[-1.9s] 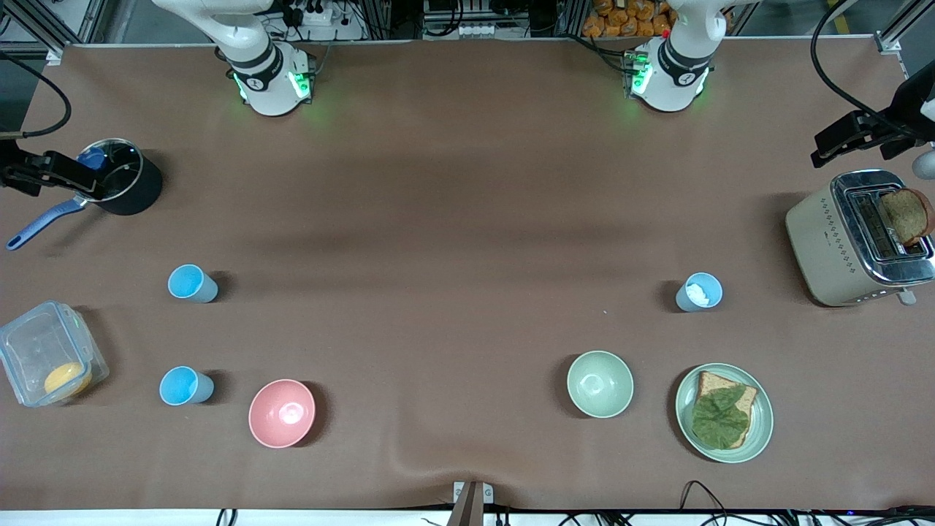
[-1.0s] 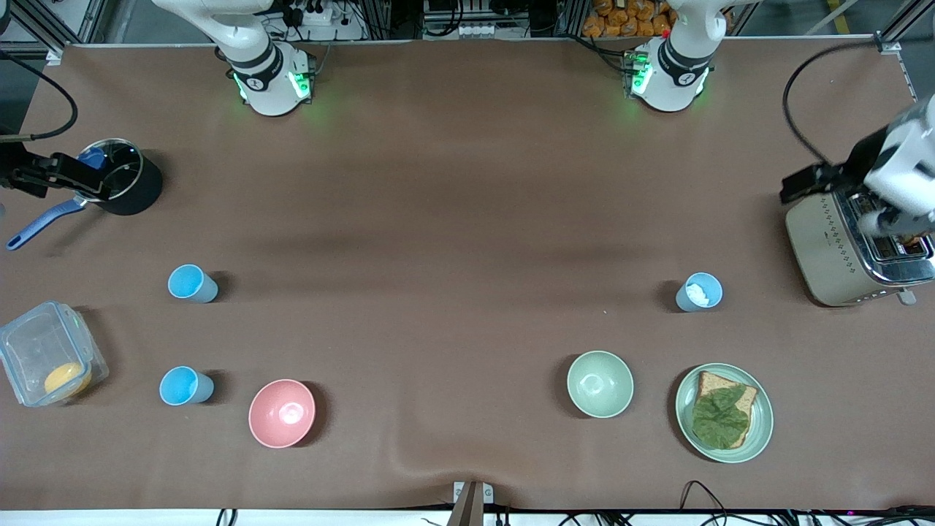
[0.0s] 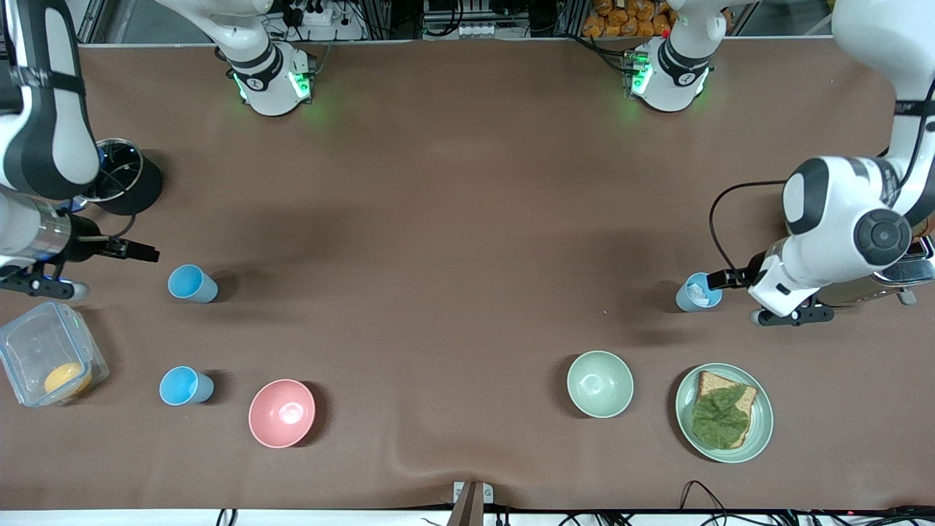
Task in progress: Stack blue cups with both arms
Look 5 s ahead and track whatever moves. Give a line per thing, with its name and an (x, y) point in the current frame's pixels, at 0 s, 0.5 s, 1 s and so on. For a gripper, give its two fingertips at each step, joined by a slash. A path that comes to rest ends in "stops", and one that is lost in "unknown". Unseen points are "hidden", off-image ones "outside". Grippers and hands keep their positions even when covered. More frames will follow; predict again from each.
plain blue cup: (193, 283) (193, 283) (193, 283) (193, 283) (193, 283) (193, 283) (192, 282) (191, 280) (197, 270) (276, 259) (385, 236)
blue cup with white contents: (698, 292) (698, 292) (697, 292) (685, 291) (644, 285) (595, 276) hidden hidden (454, 226) stops
robot's left gripper: (713, 287)/(755, 283) (700, 294)/(739, 290) (698, 292)/(723, 289) (699, 292)/(700, 291) (661, 288)/(662, 288) (578, 265)/(580, 265) (507, 225)/(508, 224) (470, 214)/(472, 214) (464, 222)/(467, 221) (462, 234)/(494, 223) (543, 254)/(587, 235)
robot's right gripper: (112, 249)/(155, 256) (132, 264)/(171, 271) (135, 275)/(173, 279) (147, 277)/(184, 280) (156, 279)/(193, 280) (174, 279)/(188, 279) (181, 279)/(182, 279) (176, 279)/(178, 279) (180, 269)/(182, 269) (263, 254)/(265, 254) (380, 230)/(382, 231)

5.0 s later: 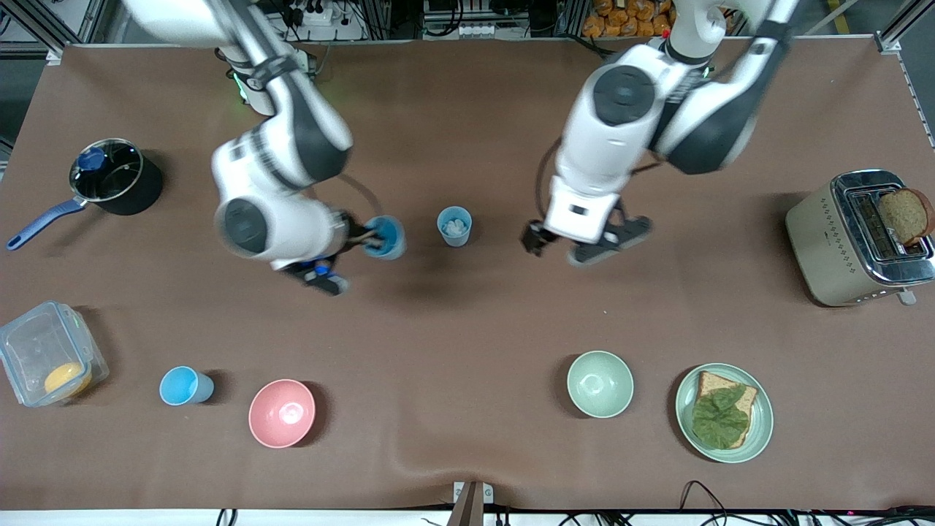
plain blue cup: (383, 237) (425, 221) (451, 213) stops
robot's left gripper: (537, 252)/(581, 232) (629, 276)/(677, 261) (675, 272)/(726, 260) (676, 268)/(728, 256) (676, 268)/(727, 255) (678, 266)/(729, 253) (722, 260)/(776, 249) (754, 251)/(813, 243) (818, 222)/(879, 214) (813, 199)/(871, 191) (802, 186)/(861, 179)
robot's right gripper: (373, 232)/(375, 233) (439, 201)/(441, 202) (436, 209)/(438, 210) (443, 204)/(445, 205) (425, 209)/(447, 221) (303, 236)/(345, 248) (138, 251)/(188, 250) (67, 214)/(125, 208) (42, 202)/(100, 204) (51, 185)/(110, 186) (49, 181)/(105, 183)

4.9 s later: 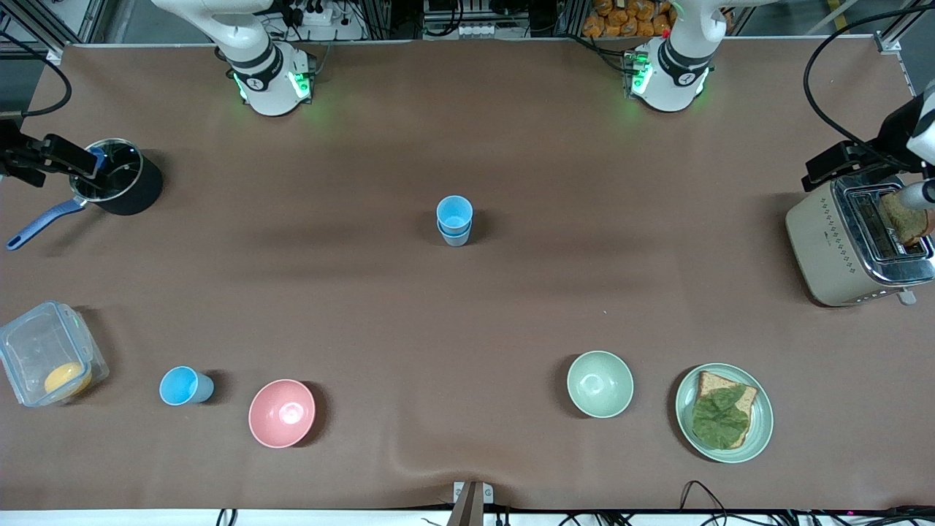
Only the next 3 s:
robot's left gripper: (807, 187)/(866, 180) (782, 183)/(841, 178) (776, 180)/(838, 177) (778, 179)/(840, 175) stops
robot's right gripper: (46, 182)/(103, 183) (47, 178)/(103, 182) (42, 180)/(99, 183) (44, 181)/(100, 184) (45, 186)/(102, 189) (52, 187)/(108, 190) (65, 188)/(121, 190)

